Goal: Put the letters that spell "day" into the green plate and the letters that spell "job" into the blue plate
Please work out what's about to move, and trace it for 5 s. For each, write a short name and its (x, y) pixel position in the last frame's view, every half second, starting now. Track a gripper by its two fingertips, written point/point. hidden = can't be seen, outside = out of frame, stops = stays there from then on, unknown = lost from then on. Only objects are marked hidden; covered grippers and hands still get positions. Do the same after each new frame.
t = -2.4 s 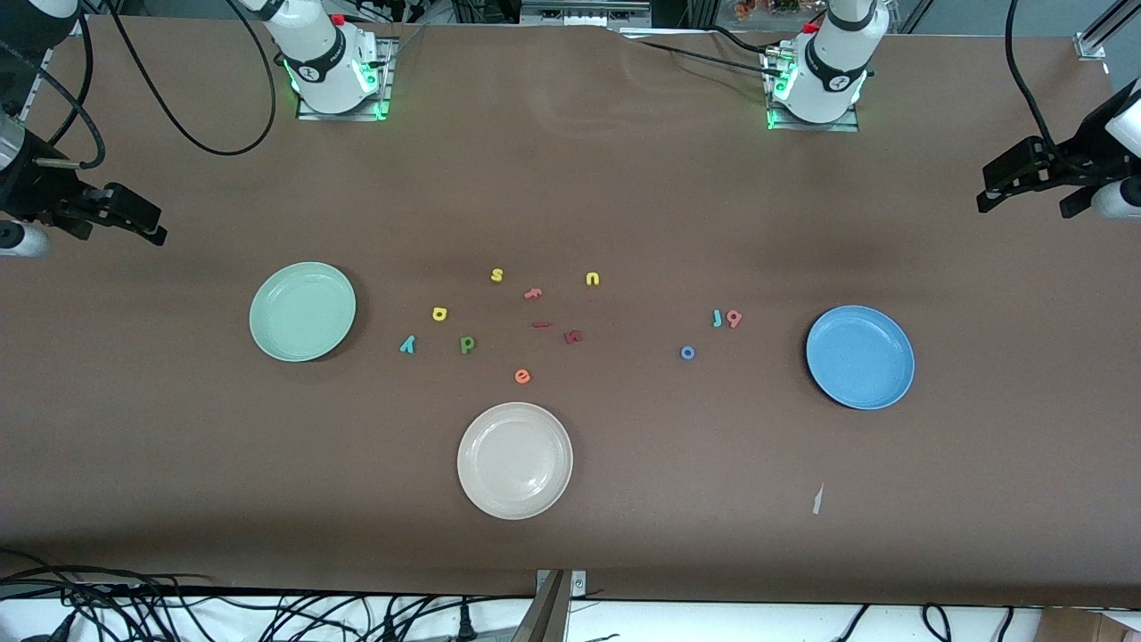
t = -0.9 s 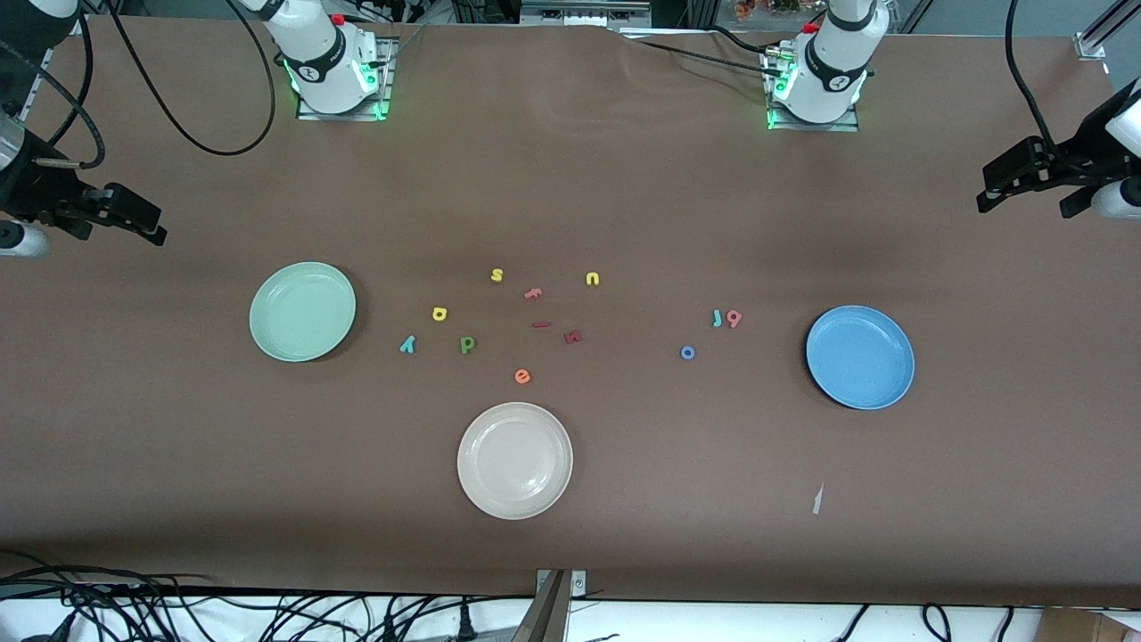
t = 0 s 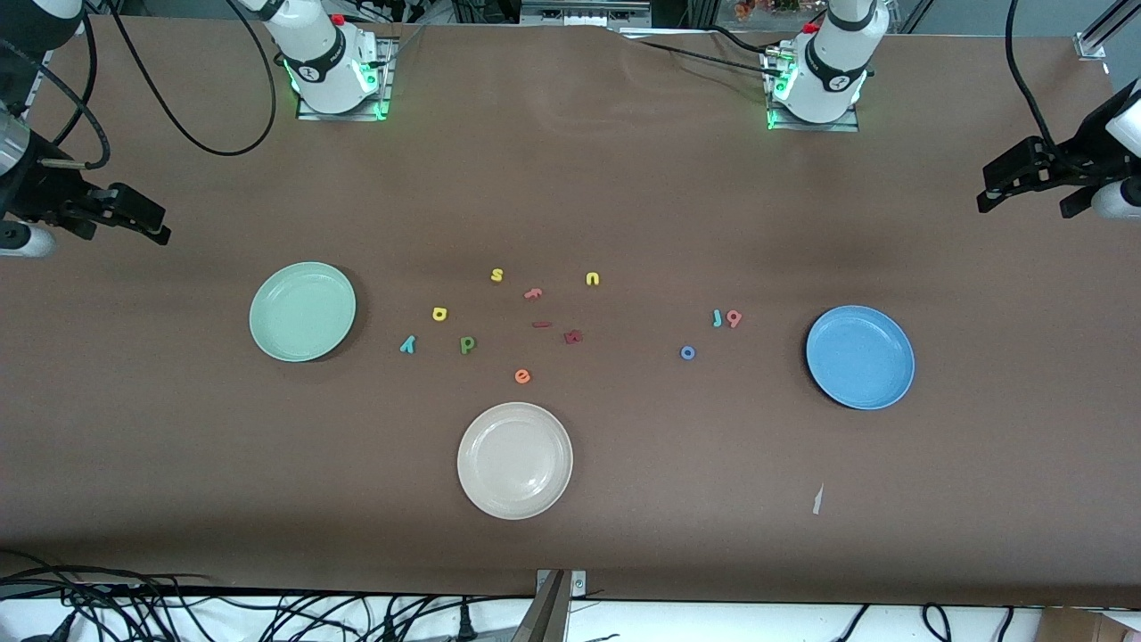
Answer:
teal letter y: (408, 344) (408, 344) (408, 344) (408, 344) (408, 344) (409, 345) (409, 346) (410, 347) (410, 348) (376, 352) (333, 335)
robot's left gripper: (982, 204)/(1059, 209) (984, 204)/(1060, 209) (986, 206)/(1062, 210) (987, 206)/(1063, 211) (987, 207)/(1063, 211) (987, 207)/(1063, 211) (978, 206)/(1054, 211) (959, 212)/(1032, 219) (862, 272)/(924, 282) (825, 275)/(881, 286) (791, 293)/(842, 305)
robot's right gripper: (96, 234)/(164, 239) (164, 243)/(228, 244) (284, 288)/(341, 299) (353, 333)/(402, 347) (375, 333)/(418, 347) (387, 331)/(417, 344) (399, 333)/(425, 342) (408, 337)/(419, 341) (412, 339)/(416, 340) (379, 341)/(384, 342) (318, 322)/(323, 324)

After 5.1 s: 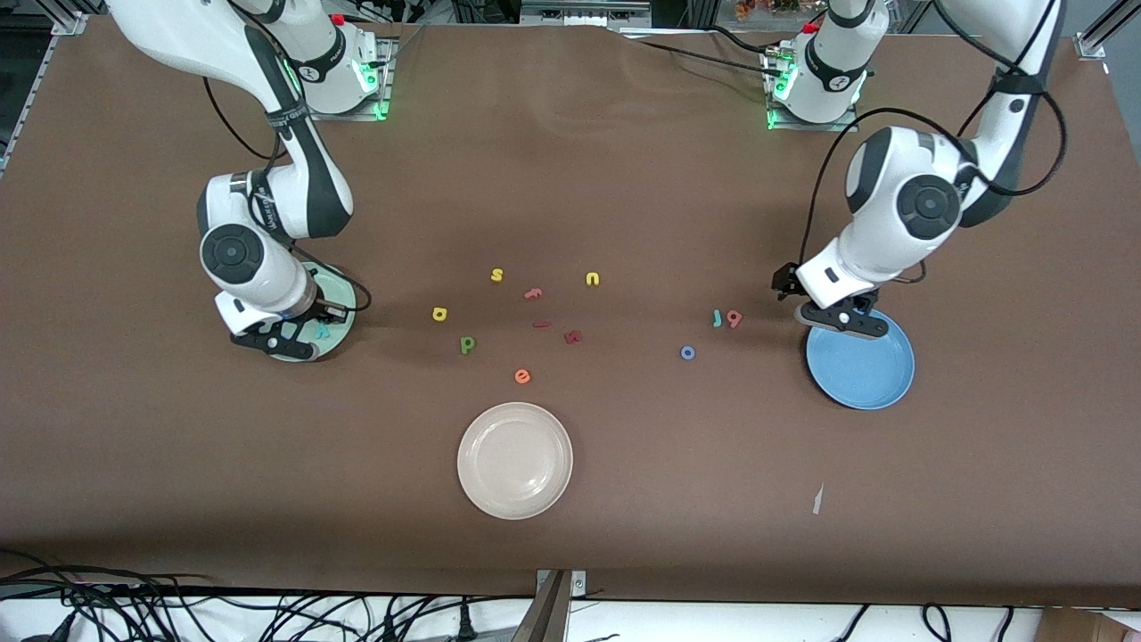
teal letter y: (323, 330) hidden (305, 301) (305, 301) (305, 301) hidden hidden hidden (305, 301) stops
yellow letter a: (439, 314) (439, 314) (439, 314) (439, 314) (439, 317) hidden hidden (310, 342) stops
red letter b: (733, 317) (733, 317) hidden hidden hidden hidden (802, 346) (848, 341) (832, 332) hidden (833, 335)
robot's left gripper: (780, 294)/(830, 307) (740, 306)/(786, 321) (727, 304)/(771, 319) (719, 303)/(760, 319) (721, 307)/(753, 320) (729, 313)/(742, 318) (756, 330)/(771, 335) (845, 331)/(861, 336) (830, 319)/(866, 333) (767, 308)/(802, 324) (710, 306)/(739, 321)
robot's right gripper: (321, 317)/(328, 319) (314, 305)/(350, 315) (390, 294)/(428, 319) (429, 294)/(452, 319) (435, 305)/(454, 327) (440, 316)/(449, 327) (362, 319)/(374, 330) (309, 302)/(340, 327) (383, 304)/(418, 335) (443, 333)/(466, 366) (450, 336)/(468, 368)

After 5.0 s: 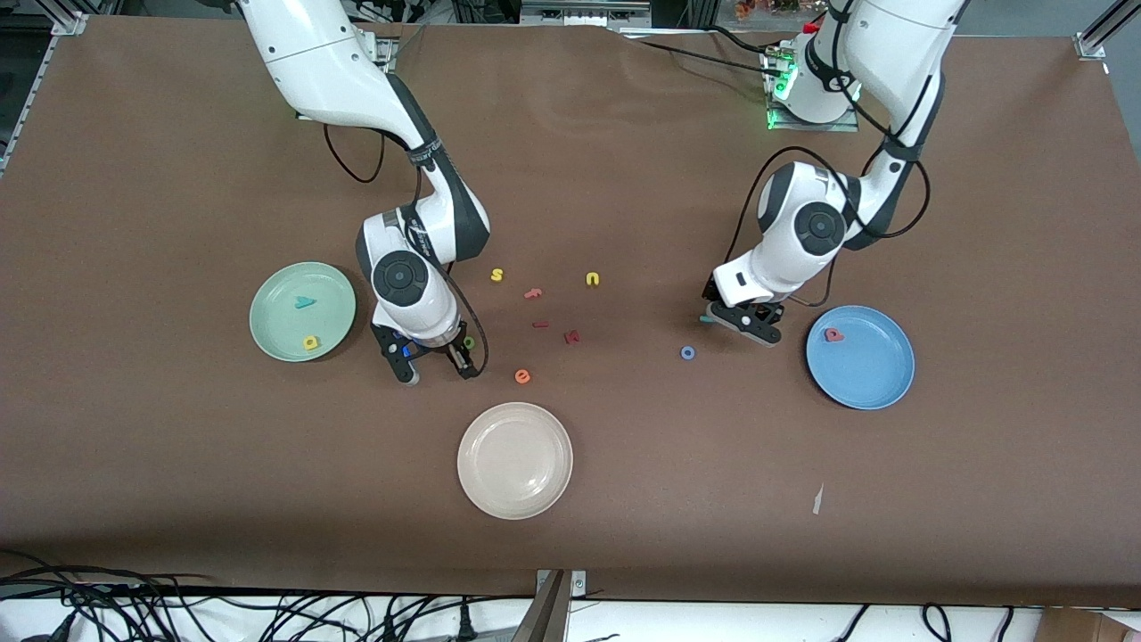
green letter d: (467, 344) hidden hidden hidden hidden hidden hidden hidden hidden (314, 309) (314, 309)
teal letter j: (708, 319) hidden hidden hidden hidden (854, 339) (863, 342) stops
robot's left gripper: (712, 306)/(742, 321) (696, 308)/(724, 323) (698, 311)/(714, 320) (708, 318)/(712, 321) (788, 333)/(793, 335) (864, 330)/(871, 333) (838, 322)/(865, 338) (749, 327)/(775, 341) (694, 339)/(720, 351) (671, 340)/(697, 353) (676, 345)/(696, 354)
robot's right gripper: (450, 336)/(468, 368) (462, 329)/(478, 362) (466, 337)/(476, 358) (466, 339)/(475, 357) (468, 343)/(474, 354) (459, 345)/(464, 357) (405, 338)/(412, 349) (331, 316)/(342, 325) (298, 293)/(320, 307) (276, 273)/(317, 298) (166, 245)/(222, 256)

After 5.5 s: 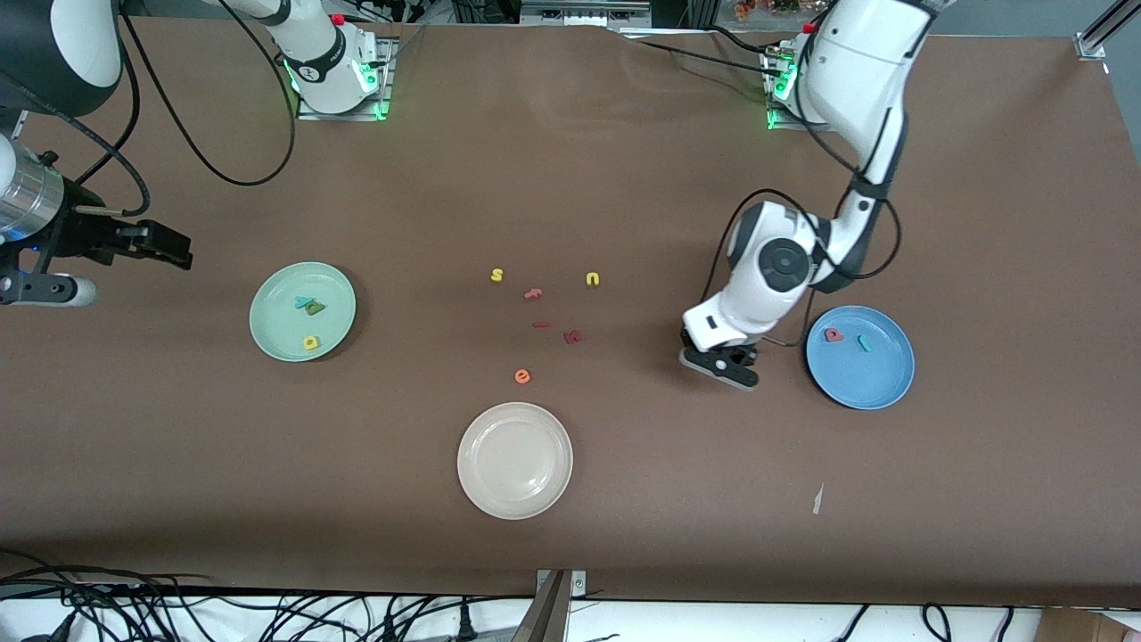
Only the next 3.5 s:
robot's left gripper: (697, 357)/(710, 363) (834, 341)/(848, 347) (830, 322)/(857, 336) (859, 299)/(906, 319) (890, 261)/(943, 284) (980, 169)/(1051, 193) (994, 160)/(1072, 167) (946, 189)/(1022, 195)
robot's right gripper: (115, 257)/(186, 261) (92, 260)/(164, 261) (63, 218)/(131, 218) (72, 209)/(144, 209) (81, 215)/(153, 214) stops

